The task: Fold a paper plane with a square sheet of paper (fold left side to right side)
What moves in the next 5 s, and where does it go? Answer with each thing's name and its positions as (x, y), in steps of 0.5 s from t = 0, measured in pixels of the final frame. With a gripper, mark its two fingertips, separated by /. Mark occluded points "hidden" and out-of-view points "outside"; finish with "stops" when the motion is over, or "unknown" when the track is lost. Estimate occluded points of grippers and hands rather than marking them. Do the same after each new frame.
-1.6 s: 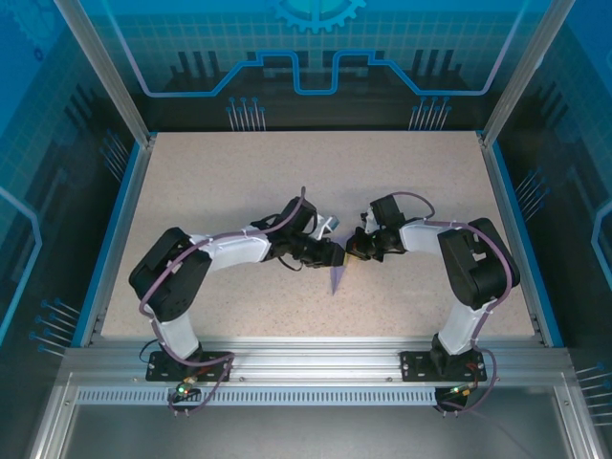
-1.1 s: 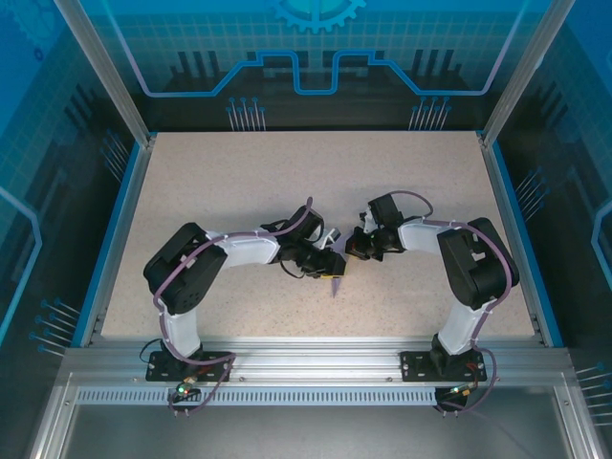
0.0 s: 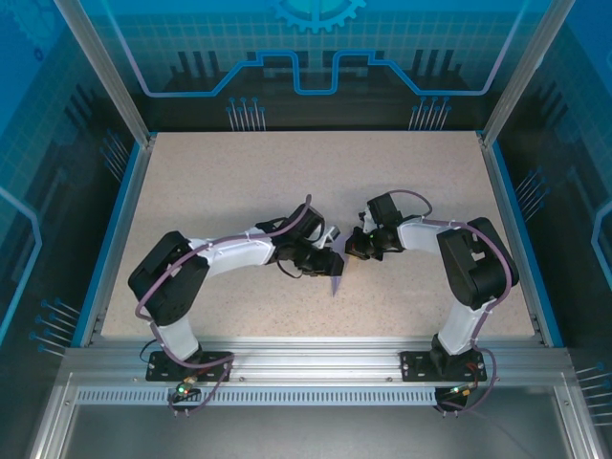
robot's right gripper: (347, 253)/(347, 253) (347, 253)/(347, 253) (347, 253)/(347, 253) (347, 253)/(347, 253) (346, 253)/(346, 253) (357, 230)/(357, 230) (357, 255)/(357, 255) (338, 257)/(338, 257) (336, 263)/(336, 263) (338, 263)/(338, 263) (344, 253)/(344, 253)

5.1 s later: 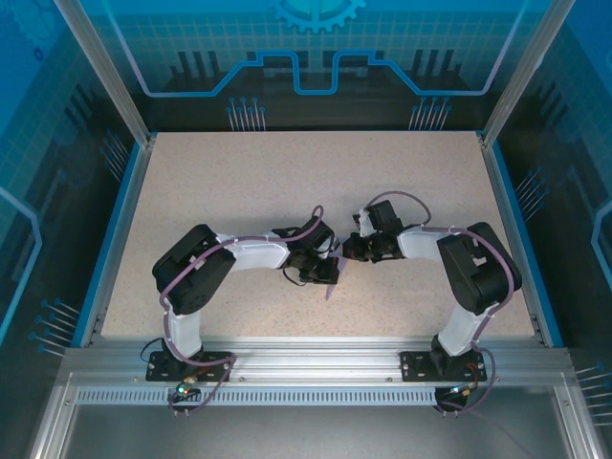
robot's right gripper: (344, 253)/(344, 253) (350, 247)/(350, 247) (357, 237)/(357, 237) (363, 229)/(363, 229) (347, 254)/(347, 254) (345, 260)/(345, 260) stops

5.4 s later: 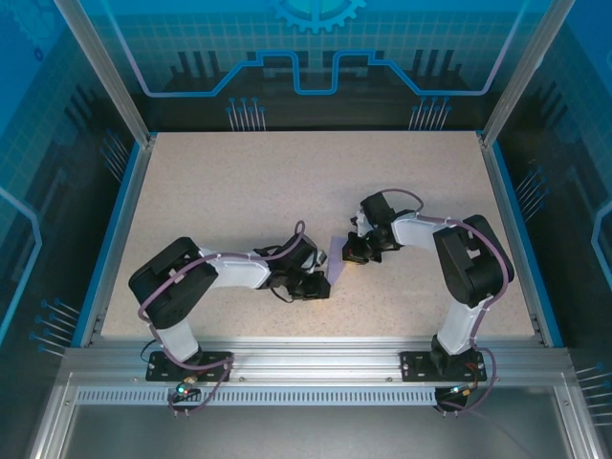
purple folded paper: (339, 259) (339, 259) (339, 259) (339, 259) (339, 258) (339, 259) (338, 259) (337, 260) (336, 260) (334, 256) (321, 247)
robot's left gripper: (325, 297)/(328, 297) (314, 303)/(317, 303) (330, 286)/(335, 286) (327, 288)/(327, 288) (327, 288)/(328, 288) (327, 288)/(327, 288) (327, 287)/(327, 287) (326, 287)/(328, 286) (302, 258)/(322, 257) (275, 265)/(299, 262) (261, 267)/(286, 263)
robot's right gripper: (345, 260)/(345, 260) (345, 260)/(345, 260) (345, 260)/(345, 260) (347, 258)/(347, 258) (338, 270)/(338, 270) (332, 276)/(332, 276) (335, 266)/(335, 266) (346, 244)/(346, 244) (337, 241)/(357, 243) (340, 264)/(351, 266) (326, 250)/(326, 250)

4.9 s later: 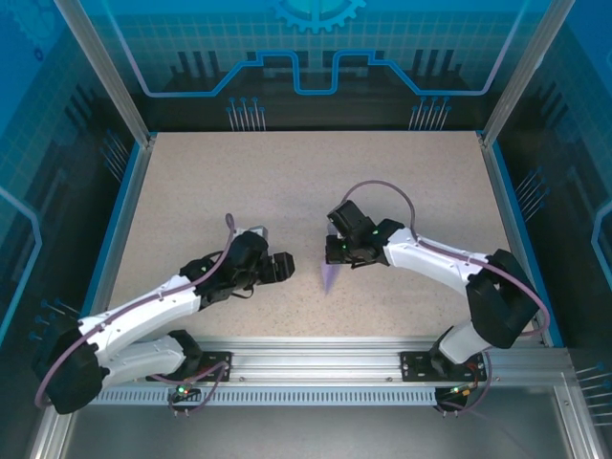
purple folded paper: (333, 251) (321, 261) (342, 272) (357, 273) (367, 274) (367, 274) (365, 274) (359, 257) (352, 206) (346, 206) (345, 208)
robot's left gripper: (264, 267)/(289, 263) (253, 265)/(279, 260) (255, 267)/(282, 262) (265, 262)/(293, 258) (269, 259)/(297, 255) (267, 257)/(299, 253) (267, 257)/(299, 253) (265, 256)/(297, 252) (259, 260)/(290, 256) (249, 269)/(281, 264) (242, 271)/(274, 265)
robot's right gripper: (332, 253)/(332, 253) (329, 265)/(329, 265) (355, 275)/(356, 275) (376, 281)/(378, 281) (375, 268)/(388, 269) (359, 286)/(378, 287) (360, 292)/(371, 293) (361, 282)/(361, 282) (352, 225)/(352, 225) (346, 223)/(347, 223) (345, 224)/(348, 224)

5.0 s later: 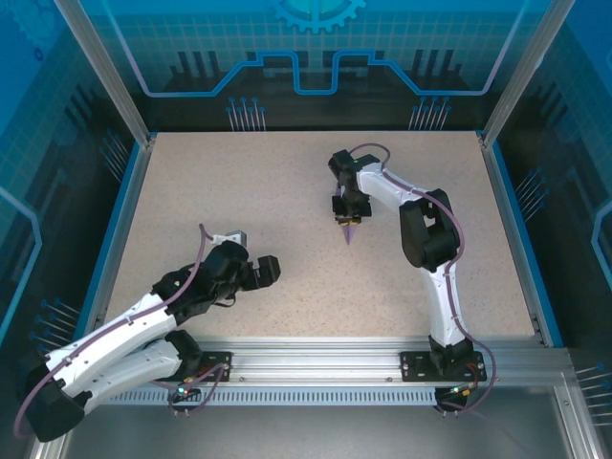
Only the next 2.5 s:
robot's left gripper: (242, 271)/(274, 265) (240, 271)/(271, 264) (227, 262)/(257, 251) (183, 232)/(216, 218) (184, 233)/(218, 226) (204, 222)/(235, 223)
robot's right gripper: (345, 224)/(348, 224) (343, 223)/(353, 223) (356, 218)/(380, 216) (404, 237)/(439, 241) (403, 232)/(436, 231) (393, 221)/(425, 216)

